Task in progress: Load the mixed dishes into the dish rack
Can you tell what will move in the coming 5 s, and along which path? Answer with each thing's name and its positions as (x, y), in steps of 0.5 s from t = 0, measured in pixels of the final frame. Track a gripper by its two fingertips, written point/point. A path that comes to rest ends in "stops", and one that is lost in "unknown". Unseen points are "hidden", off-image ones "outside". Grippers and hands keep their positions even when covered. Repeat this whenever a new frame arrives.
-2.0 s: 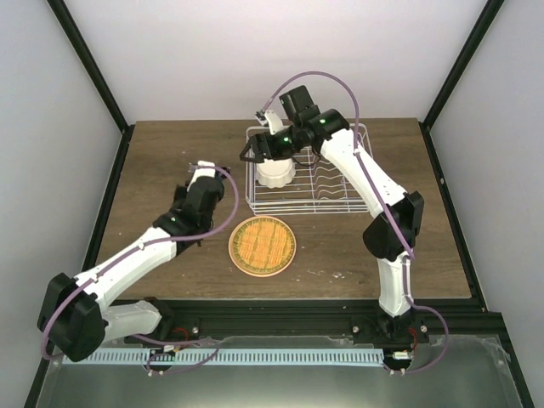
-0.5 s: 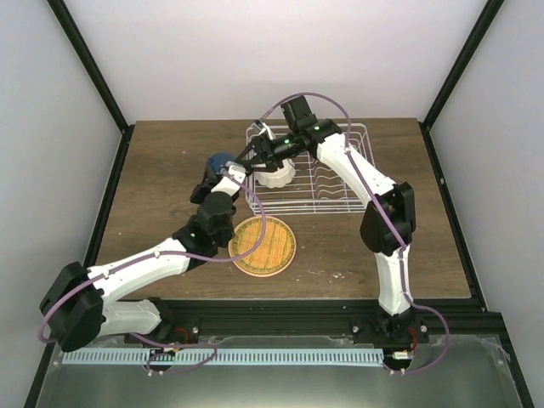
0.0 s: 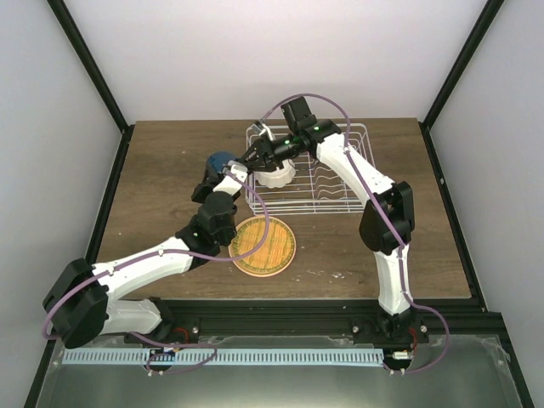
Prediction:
dark blue mug: (221, 165) (224, 170) (224, 174) (225, 177) (245, 173) (272, 165) (286, 161) (281, 169) (273, 179) (270, 184) (271, 178)
robot's left gripper: (211, 166)/(213, 167) (212, 173)/(214, 173) (202, 180)/(216, 182) (197, 185)/(217, 187) (199, 189)/(222, 192) (176, 181)/(202, 182) (170, 173)/(208, 173) (166, 154)/(200, 150) (173, 155)/(205, 150) stops
robot's right gripper: (239, 165)/(243, 168) (241, 170)/(243, 172) (240, 170)/(242, 171) (240, 170)/(241, 171) (250, 167)/(251, 168) (312, 154)/(313, 155) (300, 157)/(302, 158) (296, 164)/(297, 164) (281, 179)/(283, 178) stops

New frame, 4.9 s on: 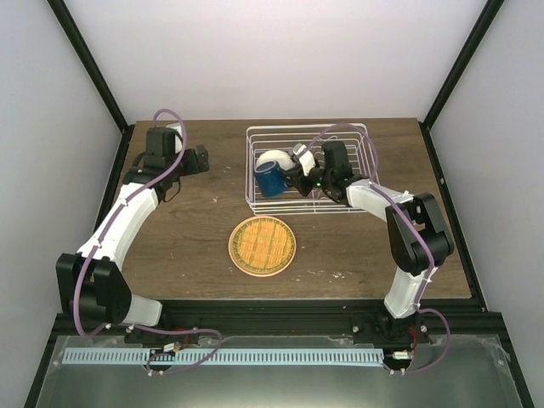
dark blue mug: (271, 178) (267, 178) (265, 183) (266, 183) (267, 182) (268, 190) (269, 194) stops
robot's left gripper: (176, 158)/(207, 153) (175, 158)/(205, 153) (174, 159)/(204, 154) (174, 160)/(205, 155) (174, 160)/(205, 155) (175, 161)/(205, 156) (176, 161)/(206, 156) (180, 166)/(210, 163) (204, 206)/(233, 208) (215, 226)/(242, 232) (230, 239)/(253, 247)
robot's right gripper: (283, 176)/(285, 174) (279, 177)/(281, 175) (276, 181)/(278, 179) (278, 182)/(280, 180) (278, 182)/(280, 180) (277, 193)/(282, 187) (283, 196)/(291, 189) (281, 168)/(295, 161) (294, 129)/(323, 126) (310, 134)/(338, 134) (318, 140)/(349, 139)

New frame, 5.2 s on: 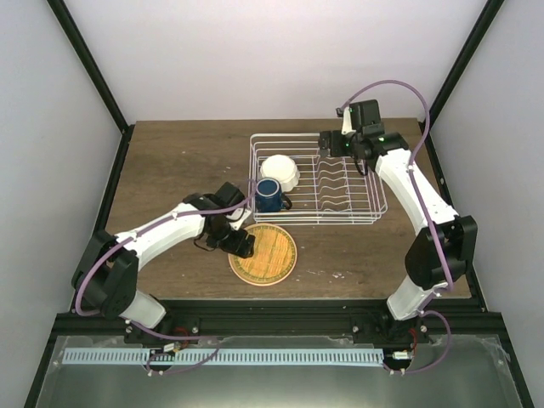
woven bamboo plate: (264, 253) (262, 253) (260, 253) (258, 253) (271, 258) (274, 264) stops
robot's left gripper: (229, 247)/(252, 255) (235, 245)/(257, 253) (230, 244)/(254, 252) (231, 249)/(251, 255) (244, 254)/(250, 256) (248, 255)/(249, 255) (250, 251)/(250, 251) (249, 249)/(249, 249) (239, 236)/(259, 244) (223, 197)/(251, 206) (218, 193)/(247, 200)
robot's right gripper: (319, 142)/(350, 140) (321, 144)/(352, 141) (322, 145)/(353, 143) (322, 150)/(353, 147) (322, 150)/(353, 147) (322, 152)/(353, 148) (322, 155)/(353, 151) (319, 172)/(348, 171) (314, 237)/(336, 242) (307, 255)/(321, 260) (297, 258)/(308, 260)

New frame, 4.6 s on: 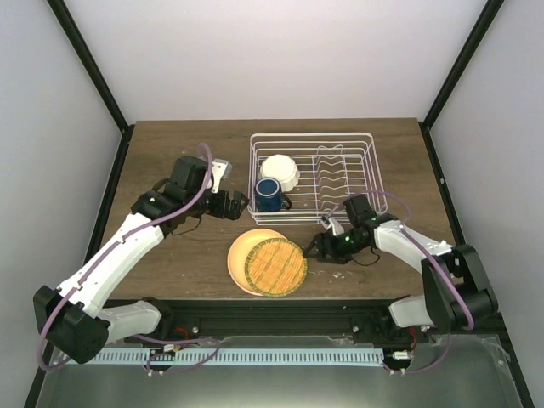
woven bamboo plate: (275, 267) (276, 267) (276, 267) (281, 263) (286, 256) (282, 216) (304, 151) (326, 128) (331, 139) (336, 151) (334, 158)
robot's left gripper: (220, 194)/(248, 202) (217, 193)/(247, 201) (217, 198)/(246, 206) (217, 202)/(245, 210) (220, 201)/(248, 208) (218, 192)/(246, 198) (204, 164)/(231, 166) stops
robot's right gripper: (304, 255)/(317, 259) (296, 258)/(306, 260) (299, 262)/(304, 263) (302, 259)/(304, 259) (309, 247)/(310, 248) (300, 214)/(301, 213) (324, 140)/(326, 139) (353, 117)/(354, 115) (356, 131)/(356, 129) (352, 144)/(352, 143) (343, 149)/(343, 148)

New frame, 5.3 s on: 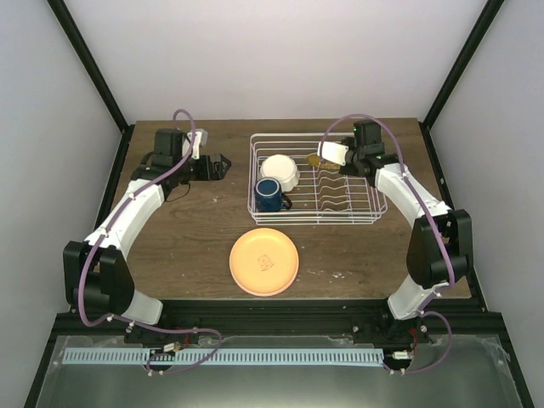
robot's left gripper: (204, 164)/(230, 164) (205, 168)/(230, 167) (205, 188)/(230, 187) (218, 226)/(241, 227) (225, 246)/(244, 250) (229, 248)/(241, 250) (236, 248)/(237, 248) (232, 248)/(233, 249) (229, 250)/(230, 251) (230, 248)/(240, 251) (227, 246)/(238, 249)
robot's right gripper: (339, 153)/(340, 151) (339, 162)/(345, 142) (317, 163)/(331, 138) (309, 141)/(333, 125) (315, 148)/(336, 135) (319, 155)/(340, 142) (320, 158)/(340, 146) (320, 157)/(340, 145) (318, 159)/(337, 147) stops

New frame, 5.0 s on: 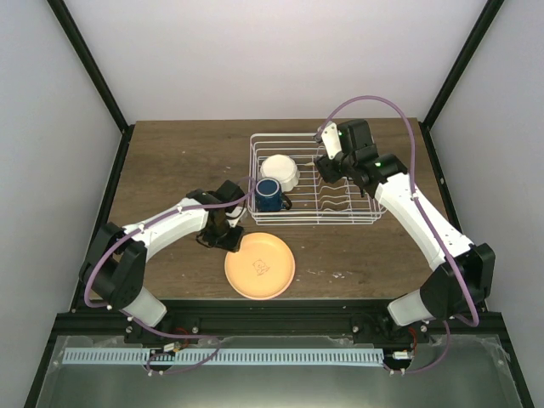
orange plate: (260, 266) (263, 265) (266, 263) (272, 262) (268, 229) (266, 206) (268, 198) (271, 193) (288, 184) (319, 173) (331, 172)
robot's left gripper: (228, 246)/(238, 249) (231, 248)/(236, 250) (235, 249)/(235, 249) (241, 247)/(241, 247) (241, 223)/(241, 223) (229, 193)/(229, 193) (234, 190)/(234, 190) (236, 188)/(239, 189) (221, 168)/(249, 172) (190, 155)/(217, 150) (198, 159)/(223, 153)
robot's right gripper: (318, 163)/(336, 151) (318, 164)/(336, 151) (318, 164)/(336, 151) (316, 165)/(334, 153) (304, 164)/(328, 154) (296, 188)/(313, 183) (283, 195)/(293, 192) (288, 190)/(290, 190) (296, 170)/(299, 168) (335, 158)/(338, 153) (352, 172)/(353, 167)

